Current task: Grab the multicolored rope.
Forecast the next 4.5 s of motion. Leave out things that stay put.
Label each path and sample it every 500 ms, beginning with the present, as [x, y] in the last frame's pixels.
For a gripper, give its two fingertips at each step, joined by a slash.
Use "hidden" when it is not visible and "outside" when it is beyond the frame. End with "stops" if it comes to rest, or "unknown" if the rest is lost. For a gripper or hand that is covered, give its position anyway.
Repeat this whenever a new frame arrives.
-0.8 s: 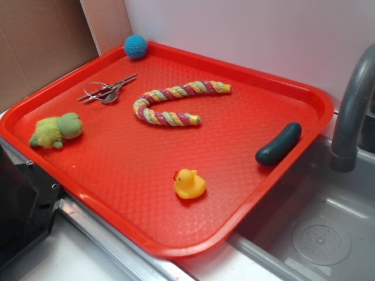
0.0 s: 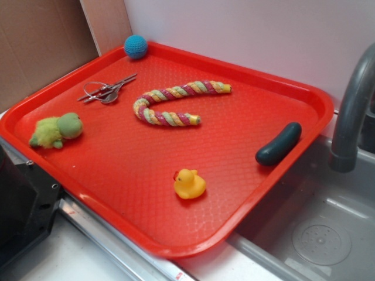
multicolored twisted rope: [177, 103] [177, 103] [177, 103] [177, 103] [177, 103] [177, 103] [175, 105] [172, 107] [169, 108] [169, 103]
robot's right gripper: outside outside [115, 50]/[150, 63] [118, 53]/[153, 65] [137, 72]/[169, 86] [126, 89]/[157, 103] [124, 99]/[154, 114] [131, 106]/[149, 115] [132, 108]/[143, 114] [133, 74]/[145, 79]

